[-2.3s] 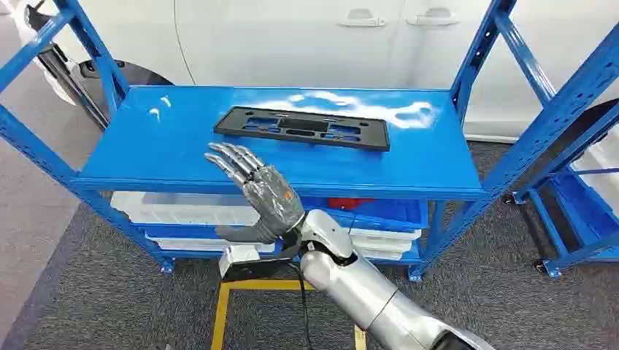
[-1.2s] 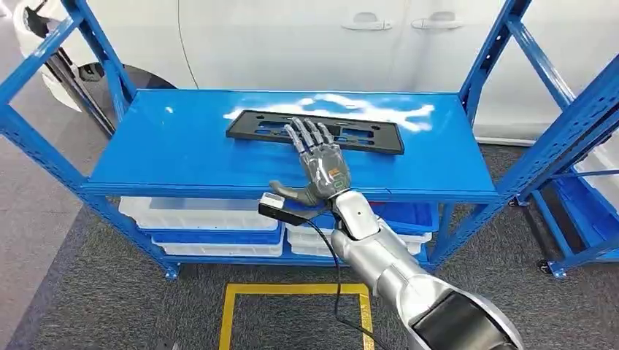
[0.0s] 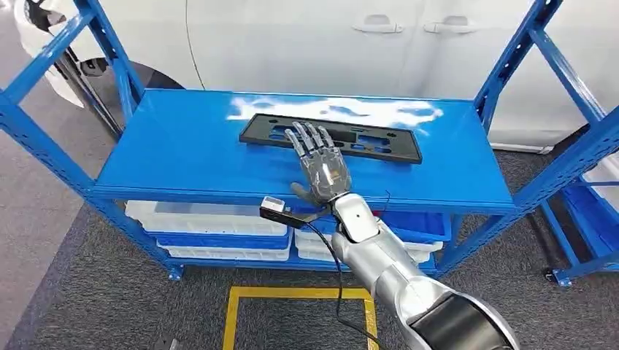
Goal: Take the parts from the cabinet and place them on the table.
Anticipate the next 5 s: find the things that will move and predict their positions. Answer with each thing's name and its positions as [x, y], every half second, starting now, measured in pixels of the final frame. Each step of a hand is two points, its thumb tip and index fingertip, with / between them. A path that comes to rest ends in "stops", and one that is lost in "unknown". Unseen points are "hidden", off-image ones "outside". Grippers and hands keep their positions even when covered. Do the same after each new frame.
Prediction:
black license plate holder: [331, 138] [329, 143] [328, 153] [336, 165] [334, 177] [328, 179] [335, 176] [335, 174] [356, 172] [378, 170] [377, 186]
right robot hand: [292, 186]/[286, 131] [304, 183]/[286, 133] [309, 186]/[288, 137] [310, 192]/[284, 147] [309, 197]/[275, 162] [317, 194]/[286, 156] [321, 189]/[310, 170] [320, 186]/[309, 170] [350, 204]/[341, 178] [380, 223]/[374, 185] [369, 257]/[371, 205]

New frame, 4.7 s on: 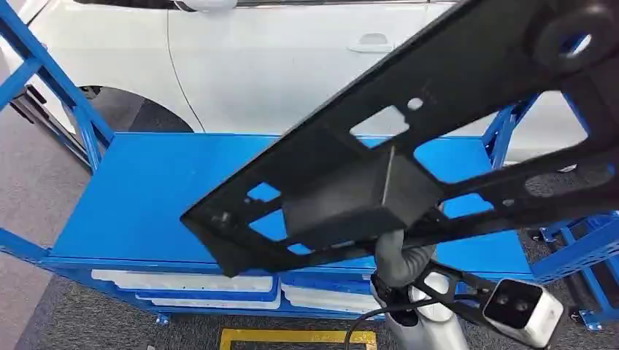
black license plate holder: [387, 169] [370, 197] [366, 208] [366, 208] [365, 209] [363, 211] [364, 212] [376, 211] [388, 204] [395, 202] [398, 208]
right robot hand: [392, 230]/[387, 189] [354, 275]/[361, 215] [339, 288]/[352, 220] [343, 285]/[351, 219] [345, 283]/[348, 220] [346, 282]/[346, 223] [349, 285]/[347, 224] [358, 283]/[360, 221] [369, 275]/[376, 213] [375, 271]/[387, 208] [377, 277]/[393, 215]

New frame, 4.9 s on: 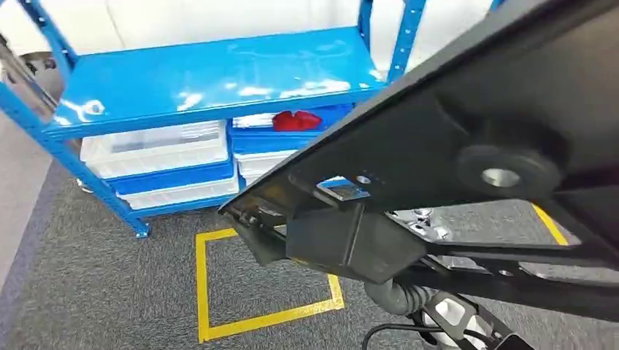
black license plate holder: [399, 208] [397, 211] [409, 217] [440, 225] [456, 241] [452, 242] [434, 225] [423, 209] [416, 200] [416, 193] [416, 186]
right robot hand: [377, 277]/[394, 215] [378, 278]/[392, 219] [391, 282]/[410, 226] [418, 284]/[452, 234] [426, 299]/[470, 253] [419, 304]/[466, 257] [409, 290]/[443, 235] [402, 276]/[427, 215] [397, 269]/[419, 205] [397, 263]/[421, 198] [398, 256]/[423, 190]

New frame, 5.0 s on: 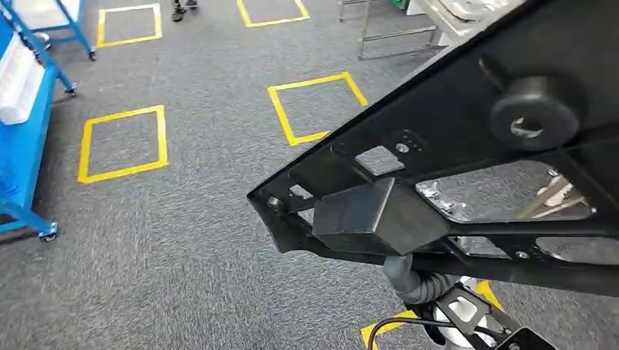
black license plate holder: [416, 186] [413, 183] [406, 181] [407, 178] [405, 178] [406, 176] [404, 178] [410, 179] [412, 180] [412, 181] [418, 179]
human hand on the left: outside outside outside [414, 7]/[412, 15] [365, 3]/[363, 11] [308, 1]/[306, 7] [261, 2]/[259, 9] [204, 7]/[201, 16] [155, 14]/[153, 24] [114, 22]/[112, 33] [84, 31]/[83, 42]
human hand on the right: outside outside outside [413, 7]/[403, 14] [364, 3]/[353, 9] [309, 1]/[299, 5] [262, 2]/[252, 7] [205, 7]/[195, 13] [156, 13]/[146, 21] [115, 21]/[104, 30] [85, 29]/[75, 38]

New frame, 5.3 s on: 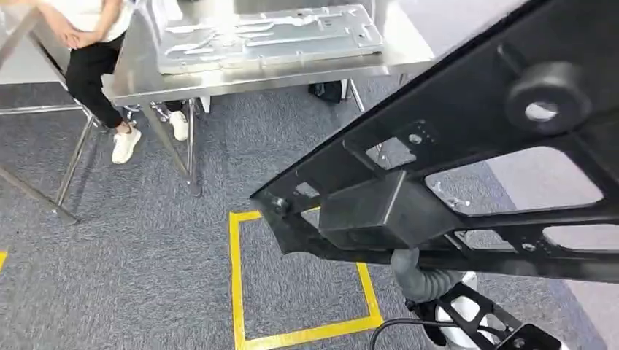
black license plate holder: [426, 177] [427, 178] [418, 176] [409, 174] [404, 175] [402, 175] [398, 174] [405, 156] [418, 132] [415, 124] [382, 148]
right robot hand: [404, 249]/[432, 189] [405, 251]/[434, 189] [400, 245]/[426, 190] [393, 239]/[416, 191] [391, 235]/[413, 192] [390, 234]/[411, 192] [386, 233]/[407, 192] [393, 203]/[404, 167] [404, 164]/[401, 133] [401, 146]/[388, 119] [370, 168]/[357, 147]
human hand on the left: [77, 36]/[77, 47] [57, 51]/[57, 65] [53, 63]/[52, 77] [49, 75]/[48, 89] [39, 80]/[38, 95] [30, 87]/[30, 101] [28, 95]/[28, 109] [32, 101]/[32, 116] [36, 106]/[36, 122] [40, 110]/[41, 126] [43, 110]/[43, 126]
human hand on the right: [79, 34]/[69, 43] [59, 49]/[49, 60] [54, 61]/[43, 72] [50, 73]/[38, 83] [41, 79]/[28, 89] [31, 85]/[18, 95] [30, 93]/[16, 103] [33, 99]/[20, 110] [38, 104]/[24, 115] [41, 107]/[28, 119] [44, 106]/[31, 118]

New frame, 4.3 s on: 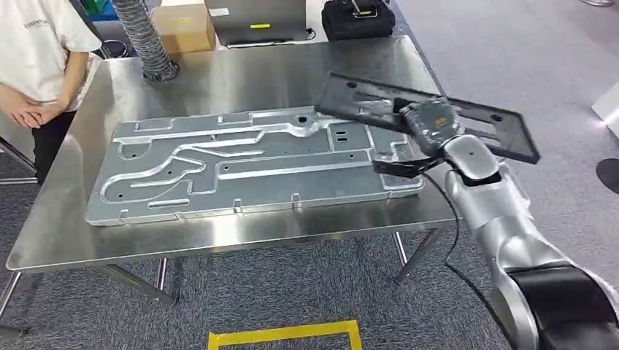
black license plate holder: [426, 116] [393, 140] [361, 164] [358, 173] [349, 173] [360, 174] [355, 176] [362, 172] [354, 156] [348, 137] [339, 116]
right robot hand: [411, 138]/[399, 110] [380, 161]/[367, 138] [350, 183]/[336, 166] [339, 194]/[328, 167] [317, 196]/[316, 141] [407, 150]/[432, 71] [512, 223]/[584, 171] outside outside outside outside
human hand on the left: [40, 110]/[40, 126] [42, 110]/[42, 126] [44, 109]/[45, 126] [44, 107]/[45, 123] [46, 111]/[47, 127] [48, 105]/[49, 121] [51, 109]/[52, 125] [54, 104]/[55, 121] [58, 97]/[59, 114] [65, 86]/[66, 102] [70, 76]/[70, 90]
human hand on the right: [41, 107]/[27, 119] [43, 106]/[30, 118] [46, 106]/[32, 118] [46, 103]/[32, 116] [48, 107]/[34, 120] [51, 101]/[37, 114] [53, 105]/[40, 118] [56, 101]/[43, 114] [60, 96]/[47, 107] [67, 86]/[55, 96] [72, 76]/[60, 86]

